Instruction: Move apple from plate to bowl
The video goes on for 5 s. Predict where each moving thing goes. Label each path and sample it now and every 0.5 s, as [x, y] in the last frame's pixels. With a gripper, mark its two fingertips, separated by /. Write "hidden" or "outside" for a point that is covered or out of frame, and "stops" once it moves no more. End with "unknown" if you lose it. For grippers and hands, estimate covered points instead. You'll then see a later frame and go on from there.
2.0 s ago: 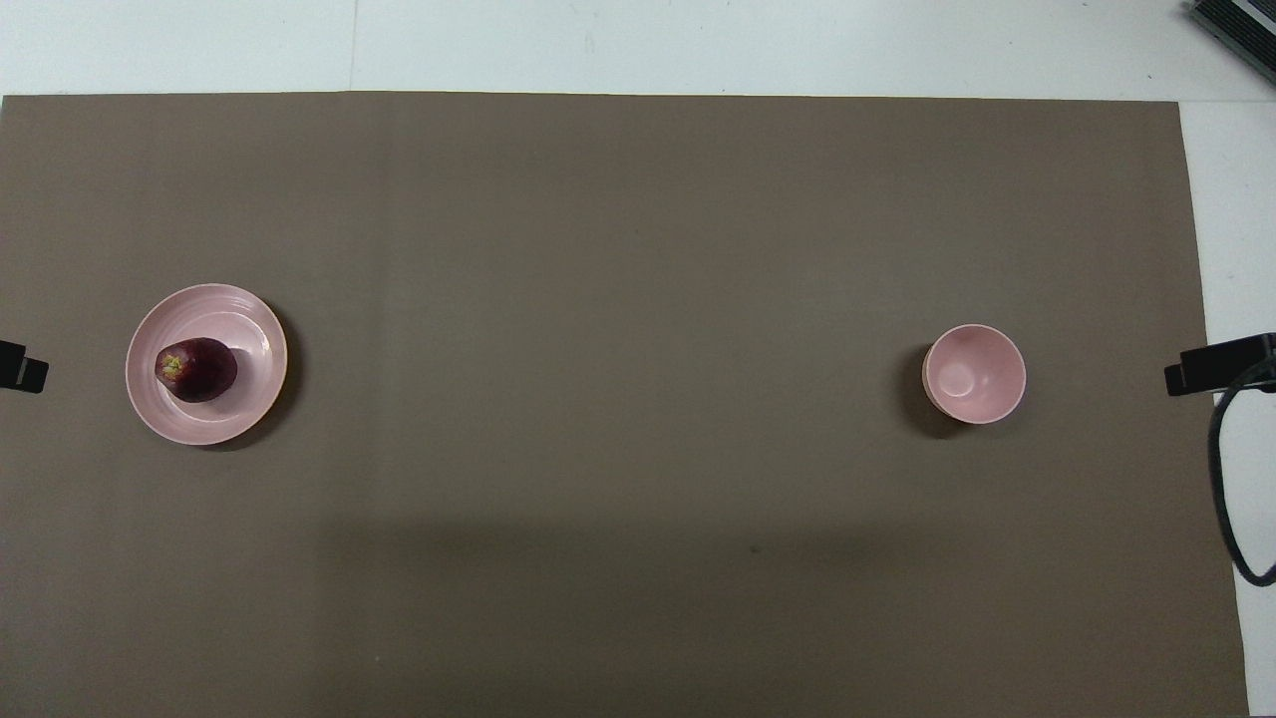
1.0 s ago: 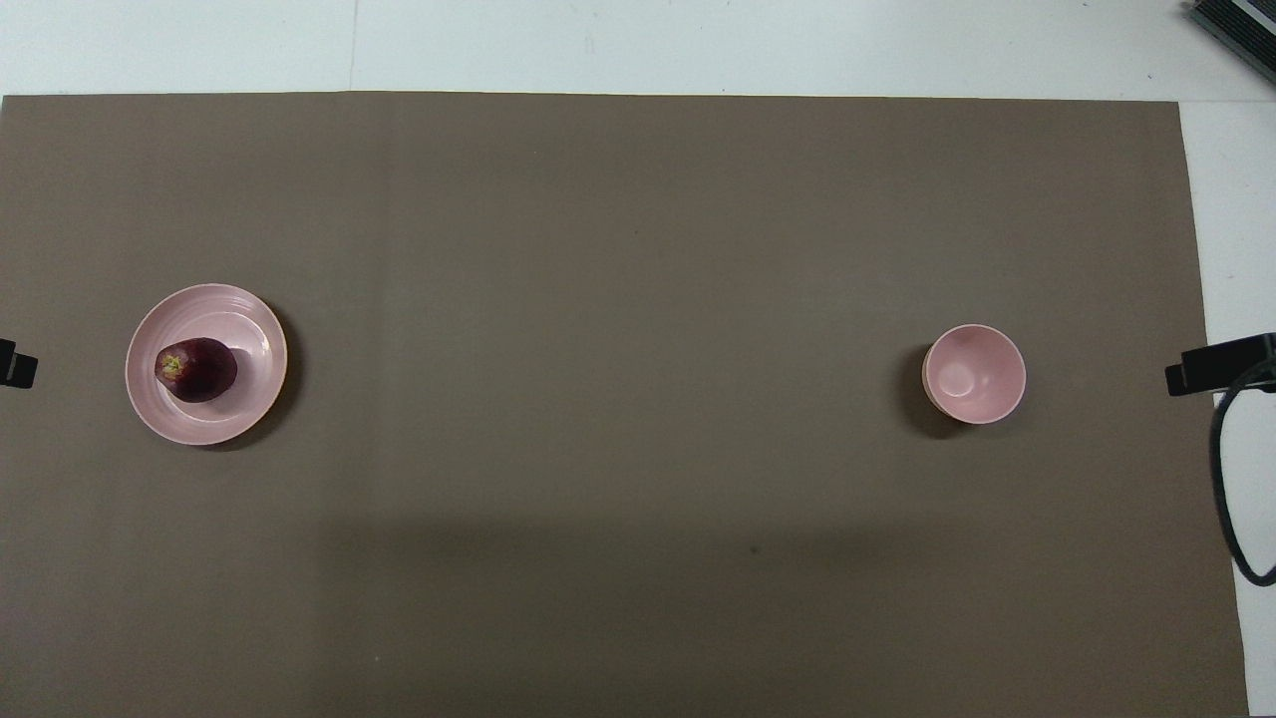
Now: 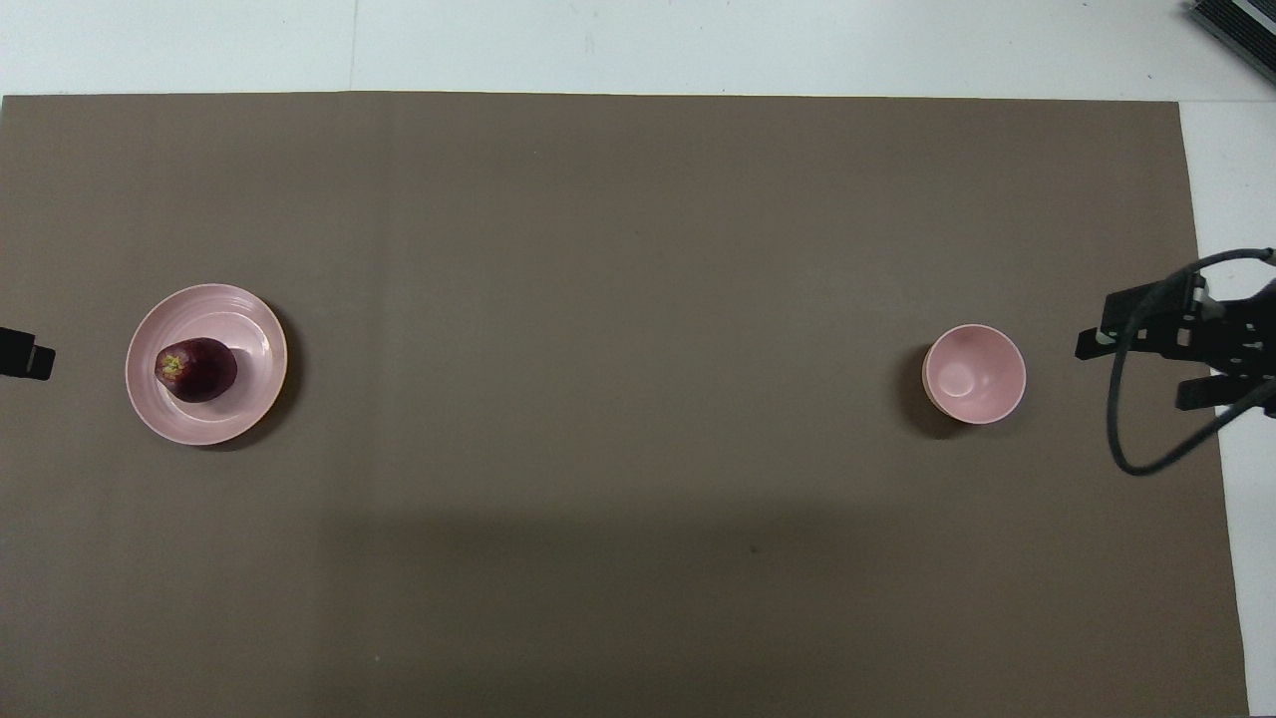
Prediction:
dark red apple: [195, 369] [195, 369] [195, 369] [195, 369] [195, 369] [196, 366] [200, 354] [237, 346] [365, 351] [461, 367] [539, 376]
robot's left gripper: [36, 369]/outside [79, 353]/outside [132, 364]/[41, 345] [186, 366]/[108, 349] [221, 373]/[147, 360] [228, 377]/[162, 366] [217, 352]/[162, 343] [260, 349]/[207, 338] [388, 358]/[340, 345] [485, 374]/[437, 365] [568, 383]/[519, 379]
robot's right gripper: [1175, 395]/[1081, 347] [1028, 387]/[961, 321] [911, 354]/[845, 294] [854, 358]/[780, 321] [803, 324]/[758, 286] [745, 332]/[706, 310] [731, 332]/[688, 311] [732, 331]/[689, 311] [735, 330]/[693, 311] [747, 334]/[708, 321] [746, 336]/[706, 324]

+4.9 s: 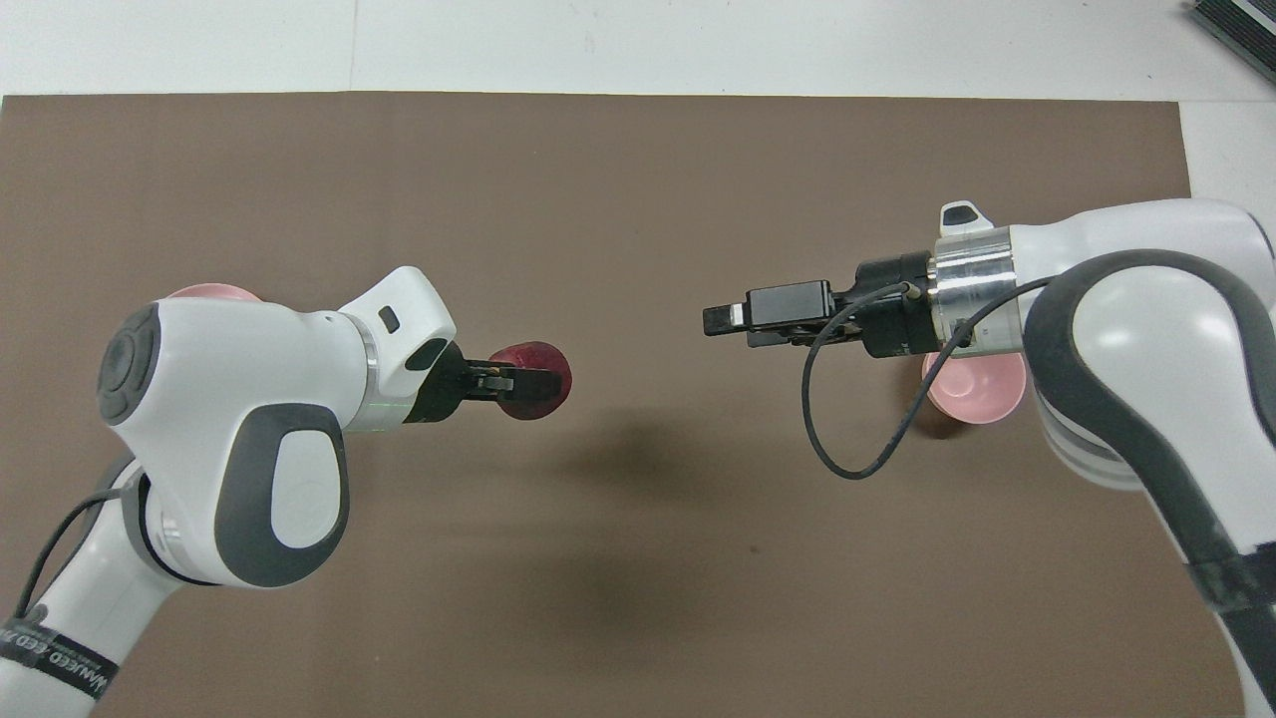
dark red apple: [528, 379] [567, 366] stops
robot's left gripper: [556, 383]/[506, 378] [595, 366]/[546, 366] [596, 363]/[546, 364] [596, 363]/[546, 365] [596, 363]/[546, 365] [595, 362]/[546, 364] [590, 357]/[540, 360] [591, 358]/[542, 360] stops
robot's right gripper: [746, 335]/[706, 323] [751, 340]/[712, 314] [749, 371]/[709, 308] [721, 390]/[689, 311] [633, 372]/[615, 286] [603, 383]/[586, 297] [582, 390]/[565, 306] [577, 397]/[559, 313] [621, 387]/[602, 303] [582, 405]/[558, 323] [581, 398]/[561, 328]

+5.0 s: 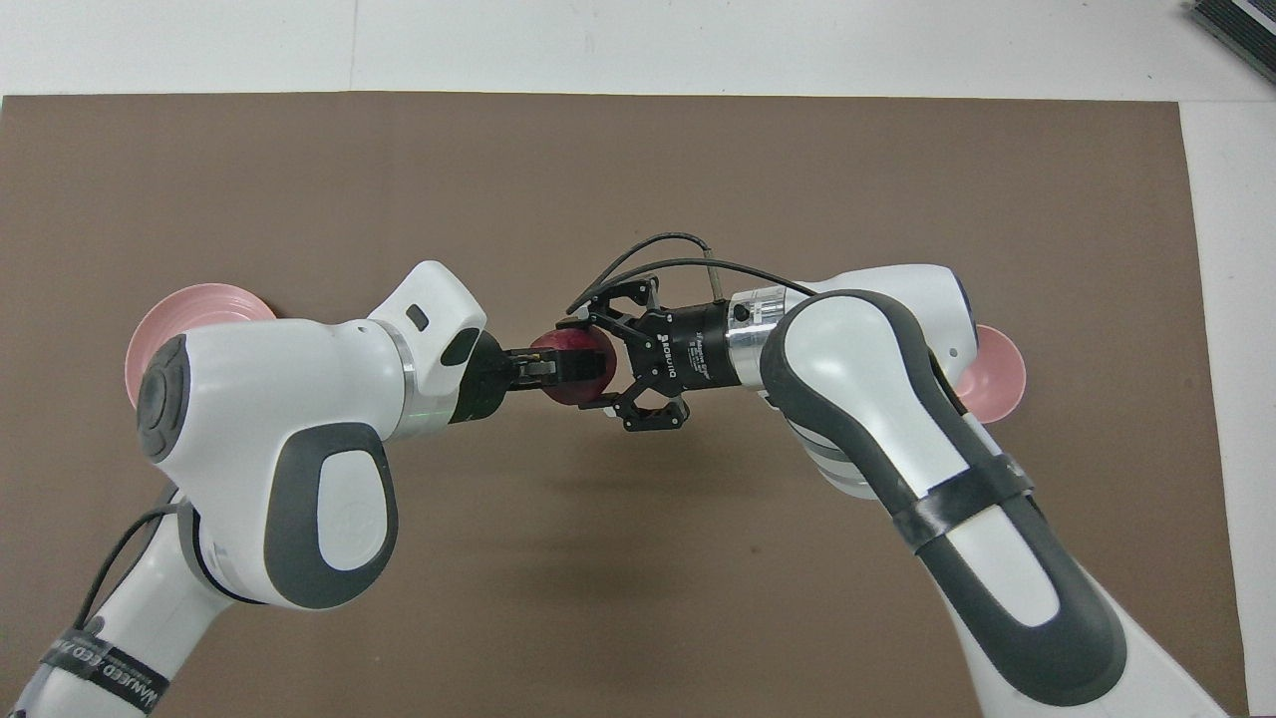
dark red apple: [572, 363] [582, 359] [667, 349] [788, 326] [925, 316] [1018, 331] [995, 360] [974, 377] stops
robot's left gripper: [599, 362]/[549, 365] [603, 354]/[535, 364] [594, 363]/[526, 371] [496, 360]/[425, 363] [386, 331]/[299, 322] [262, 305]/[150, 295] [173, 343]/[44, 333] [117, 348]/outside [101, 349]/outside [91, 348]/outside [74, 347]/outside
robot's right gripper: [581, 398]/[561, 328] [591, 393]/[572, 324] [683, 374]/[650, 317] [819, 322]/[767, 281] [954, 299]/[889, 287] [1074, 314]/[1011, 314] [1014, 344]/[953, 343] [1011, 368]/[948, 366] [1071, 333]/[994, 336] [1200, 345]/[1104, 347] [1248, 352]/[1141, 350]

